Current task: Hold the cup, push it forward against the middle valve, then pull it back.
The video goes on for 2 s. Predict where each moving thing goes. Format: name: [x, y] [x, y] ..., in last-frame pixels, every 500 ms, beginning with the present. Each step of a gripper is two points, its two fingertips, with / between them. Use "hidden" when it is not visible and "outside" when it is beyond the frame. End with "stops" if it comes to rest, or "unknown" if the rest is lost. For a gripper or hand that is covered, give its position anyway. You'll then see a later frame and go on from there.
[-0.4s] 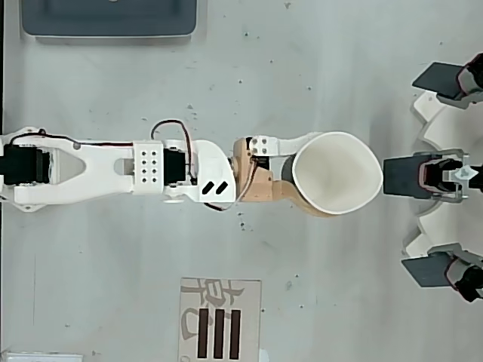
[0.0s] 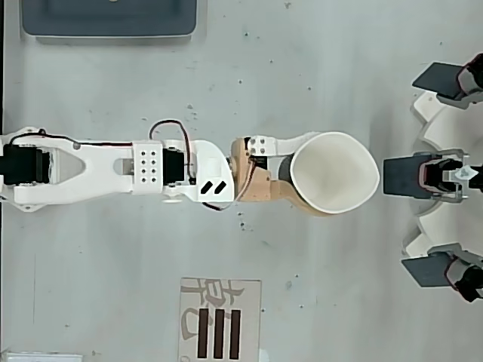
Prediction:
paper cup with white interior: [331, 173] [332, 173] [367, 173] [372, 173] [332, 173]
white and tan robot gripper: [328, 137]/[334, 213] [331, 138]/[335, 213] [365, 138]/[370, 213] [370, 138]/[376, 214] [330, 138]/[336, 214]

